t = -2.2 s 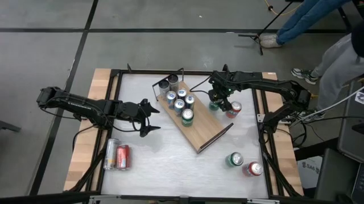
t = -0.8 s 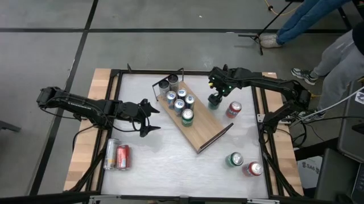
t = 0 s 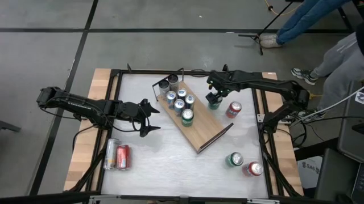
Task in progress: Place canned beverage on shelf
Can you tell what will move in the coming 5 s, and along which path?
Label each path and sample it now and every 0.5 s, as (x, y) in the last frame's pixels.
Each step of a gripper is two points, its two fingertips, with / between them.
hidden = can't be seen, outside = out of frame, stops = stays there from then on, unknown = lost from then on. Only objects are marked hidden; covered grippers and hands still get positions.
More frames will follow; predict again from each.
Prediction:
green soda can: (215, 103) (215, 103) (215, 103) (214, 102) (213, 99) (211, 97) (205, 105) (201, 111) stops
robot's right gripper: (212, 98)/(222, 91) (210, 102)/(220, 95) (211, 102)/(220, 95) (212, 104)/(217, 96) (213, 105)/(215, 96) (212, 100)/(214, 91) (205, 108)/(206, 97) (202, 115)/(202, 105) (199, 117)/(200, 104) (199, 116)/(199, 104) (207, 113)/(207, 100)

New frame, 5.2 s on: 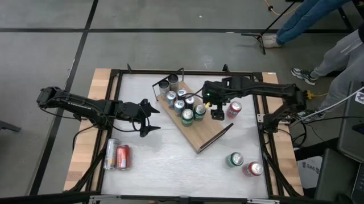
red cola can: (123, 157) (123, 157) (123, 157) (123, 157) (123, 157) (123, 157) (123, 157) (123, 157) (124, 157) (126, 157) (135, 153)
robot's left gripper: (160, 113)/(161, 127) (160, 113)/(161, 127) (160, 113)/(161, 127) (160, 113)/(161, 127) (150, 122)/(154, 130) (130, 133)/(141, 136) (119, 149)/(133, 152) (116, 154)/(132, 158) (117, 155)/(132, 159) (118, 154)/(133, 158) (127, 151)/(139, 154)
robot's right gripper: (211, 112)/(212, 99) (208, 115)/(210, 102) (203, 111)/(205, 99) (206, 111)/(208, 98) (207, 111)/(209, 99) (213, 109)/(214, 97) stops

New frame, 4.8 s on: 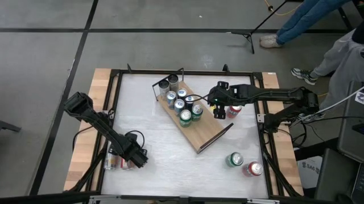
red cola can: (128, 157) (144, 146) (160, 137) (174, 135) (187, 133) (195, 132) (196, 133) (197, 132) (197, 132) (195, 133) (193, 134)
robot's left gripper: (122, 152)/(136, 155) (137, 146)/(146, 149) (161, 131)/(169, 136) (179, 126)/(184, 135) (189, 123)/(194, 132) (196, 125)/(201, 134) (198, 125)/(202, 135) (198, 125)/(203, 136) stops
robot's right gripper: (212, 107)/(214, 94) (212, 107)/(214, 94) (213, 107)/(215, 94) (208, 114)/(207, 101) (206, 117)/(205, 103) (207, 122)/(203, 109) stops

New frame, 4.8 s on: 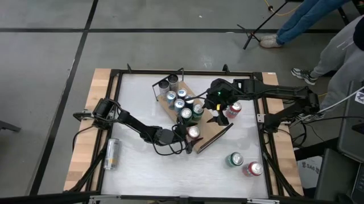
robot's left gripper: (198, 124)/(203, 138) (199, 123)/(204, 137) (199, 121)/(204, 135) (198, 117)/(203, 133) (186, 122)/(191, 138) (180, 137)/(185, 149) (184, 141)/(187, 148) (188, 141)/(189, 144) (190, 136)/(190, 137) stops
robot's right gripper: (207, 122)/(203, 109) (207, 122)/(203, 109) (207, 122)/(203, 109) (207, 122)/(203, 109) (206, 122)/(203, 109) (205, 121)/(204, 107) (200, 123)/(200, 109) (199, 123)/(199, 109) (199, 126)/(198, 112) (201, 119)/(202, 105) (201, 121)/(201, 107)

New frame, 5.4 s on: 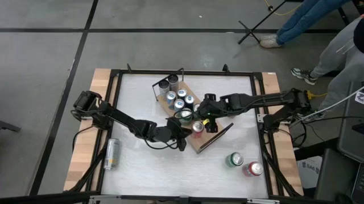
robot's right gripper: (202, 123)/(201, 110) (205, 124)/(204, 110) (205, 122)/(204, 108) (203, 118)/(204, 104) (203, 123)/(203, 109) (202, 123)/(202, 109) (203, 119)/(204, 105) (206, 117)/(208, 103) (203, 118)/(205, 104) (201, 122)/(203, 108) (201, 124)/(203, 110)

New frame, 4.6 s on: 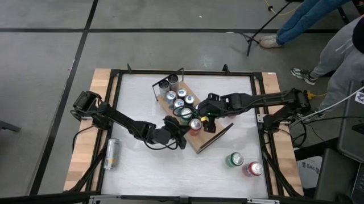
robot's right gripper: (201, 123)/(203, 109) (201, 123)/(203, 110) (202, 119)/(205, 106) (201, 121)/(204, 108) (201, 123)/(203, 110) (201, 123)/(203, 109) (205, 120)/(207, 106) (218, 115)/(220, 101) (233, 104)/(242, 95) (231, 108)/(240, 100) (229, 109)/(238, 102)

